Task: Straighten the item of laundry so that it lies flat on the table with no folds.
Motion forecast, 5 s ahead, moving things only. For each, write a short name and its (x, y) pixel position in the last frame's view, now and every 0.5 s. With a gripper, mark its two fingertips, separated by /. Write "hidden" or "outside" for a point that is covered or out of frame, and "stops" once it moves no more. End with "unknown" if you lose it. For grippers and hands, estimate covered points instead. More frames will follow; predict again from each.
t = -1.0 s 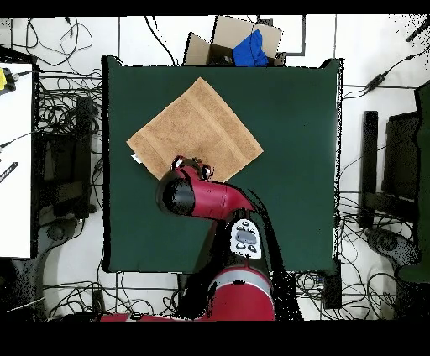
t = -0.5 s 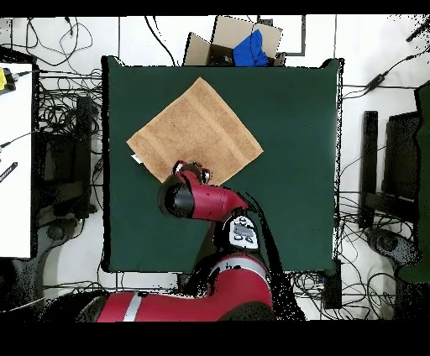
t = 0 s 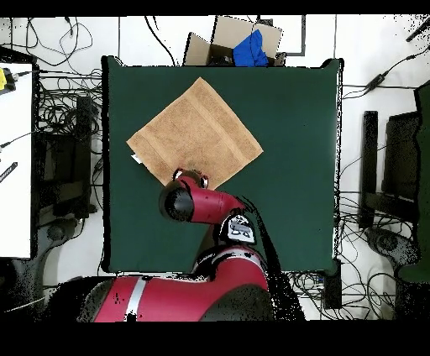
tan towel: (194, 145) (194, 145) (194, 145) (194, 145) (194, 145) (194, 146) (194, 154) (194, 154) (194, 155) (193, 157) (192, 158)
gripper: (195, 171)/(195, 171) (190, 179)/(190, 179) (190, 179)/(190, 179) (190, 179)/(190, 179) (190, 180)/(190, 180) (191, 188)/(191, 188) (193, 198)/(193, 198) (193, 198)/(193, 198) (190, 199)/(190, 199) (185, 203)/(186, 204) (178, 211)/(190, 213)

